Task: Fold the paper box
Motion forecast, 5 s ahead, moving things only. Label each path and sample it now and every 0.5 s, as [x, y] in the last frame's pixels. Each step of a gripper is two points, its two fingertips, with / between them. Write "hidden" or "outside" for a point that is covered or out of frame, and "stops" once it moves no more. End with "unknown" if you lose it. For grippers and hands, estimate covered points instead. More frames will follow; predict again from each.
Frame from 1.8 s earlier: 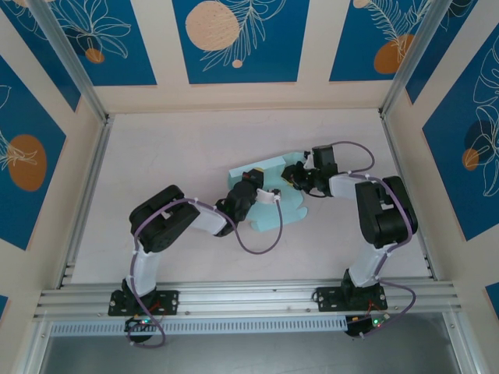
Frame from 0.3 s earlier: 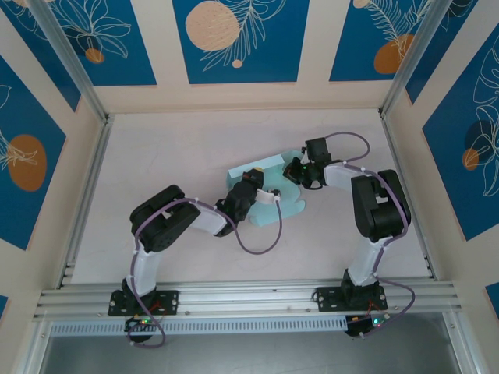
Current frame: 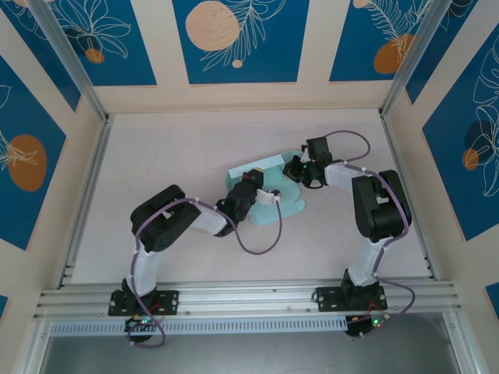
robot's right gripper: [284, 172]/[284, 172] [286, 174]/[286, 174] [312, 147]/[315, 151] [295, 135]/[300, 145] [287, 145]/[291, 155] [284, 150]/[288, 159] [281, 152]/[285, 161] [294, 154]/[300, 165] [305, 169]/[315, 177] [294, 167]/[306, 170] [295, 168]/[298, 168]

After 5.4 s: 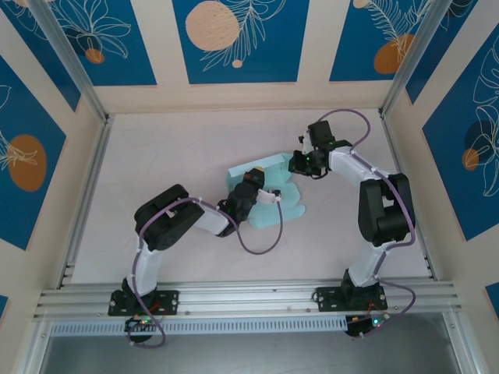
light blue paper box: [265, 189] [265, 186] [265, 183] [265, 183] [265, 181] [265, 181] [261, 181] [255, 182] [252, 183] stops
robot's left gripper: [261, 170]/[261, 170] [261, 169]/[261, 169] [261, 170]/[261, 170] [261, 170]/[261, 170] [261, 170]/[261, 170] [262, 170]/[262, 171] [262, 178]/[262, 178] [263, 171]/[263, 171] [227, 92]/[238, 103] [227, 133]/[238, 140] [222, 147]/[236, 154]
robot's right gripper: [290, 168]/[293, 169] [288, 162]/[290, 162] [282, 160]/[284, 161] [283, 160]/[285, 160] [282, 159]/[283, 160] [282, 159]/[283, 160] [276, 162]/[284, 168] [286, 163]/[293, 168] [281, 172]/[289, 175] stops

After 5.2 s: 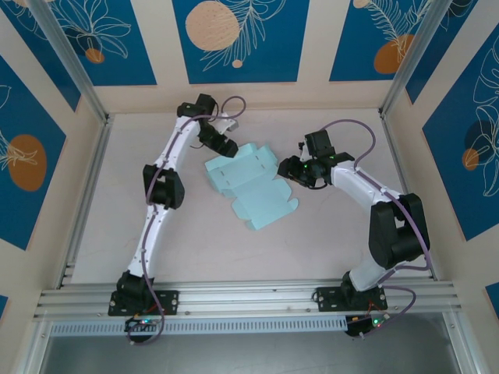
light blue paper box: [251, 183] [255, 180] [259, 177] [260, 177] [258, 181] [257, 184] [258, 189] [261, 195] [263, 201] [263, 198] [261, 190]
robot's left gripper: [223, 149]/[235, 155] [228, 157]/[232, 159] [229, 157]/[235, 160] [235, 158]/[235, 159] [241, 153]/[241, 153] [240, 156]/[241, 156] [251, 165]/[251, 166] [252, 166]/[252, 167] [254, 166]/[254, 166] [256, 164]/[256, 164] [255, 161]/[255, 162]
robot's right gripper: [280, 172]/[291, 177] [284, 177]/[287, 179] [288, 185]/[290, 186] [289, 183]/[290, 184] [287, 176]/[288, 177] [288, 190]/[289, 191] [287, 190]/[288, 191] [292, 182]/[293, 183] [299, 169]/[308, 175] [306, 167]/[310, 173] [291, 175]/[294, 180]

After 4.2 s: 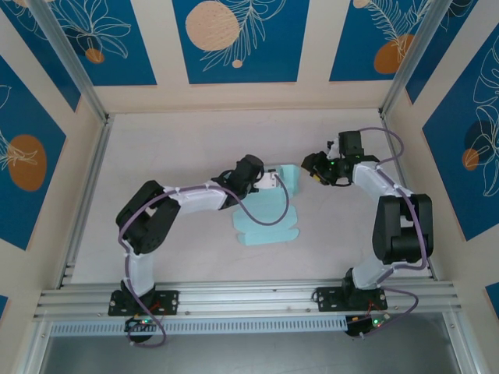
light blue paper box: [264, 203] [262, 195] [261, 189] stops
robot's right gripper: [303, 166]/[311, 173] [297, 173]/[300, 180] [291, 174]/[294, 179] [285, 175]/[290, 178] [281, 174]/[287, 176] [282, 177]/[287, 179] [279, 181]/[285, 183] [279, 179]/[287, 181] [280, 178]/[291, 179] [277, 177]/[285, 176] [276, 176]/[284, 175]

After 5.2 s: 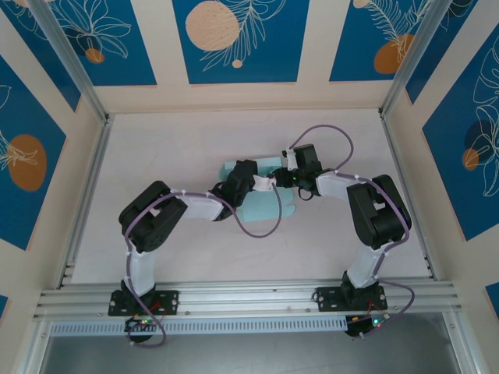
light blue paper box: [257, 189] [256, 188] [255, 186] [257, 185] [256, 186] [251, 188] [247, 189] stops
robot's left gripper: [255, 164]/[255, 164] [254, 163]/[254, 164] [253, 162]/[253, 163] [251, 162]/[251, 162] [258, 165]/[257, 178] [239, 145]/[252, 165] [199, 147]/[216, 149] [210, 150]/[220, 151] [213, 160]/[221, 160] [213, 165]/[217, 165] [213, 178]/[216, 178]
robot's right gripper: [276, 176]/[285, 174] [273, 175]/[284, 172] [271, 173]/[279, 170] [274, 169]/[278, 168] [276, 165]/[278, 164] [272, 159]/[274, 159] [270, 168]/[272, 168] [267, 172]/[269, 172] [266, 173]/[268, 172] stops

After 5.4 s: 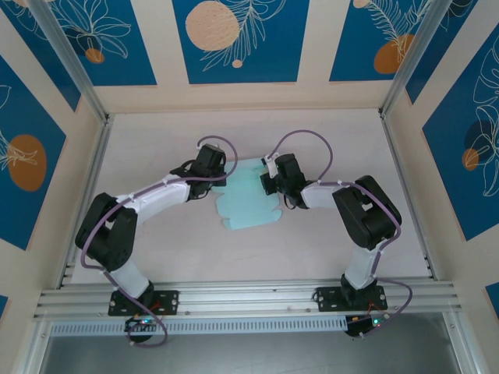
robot's left gripper: [215, 172]/[218, 172] [219, 167]/[228, 166] [227, 166]/[235, 164] [225, 167]/[234, 164] [226, 164]/[230, 163] [209, 187]/[214, 185] [209, 198]/[222, 194] [210, 204]/[229, 199] [218, 191]/[235, 189] [207, 196]/[229, 190] [211, 197]/[232, 192]

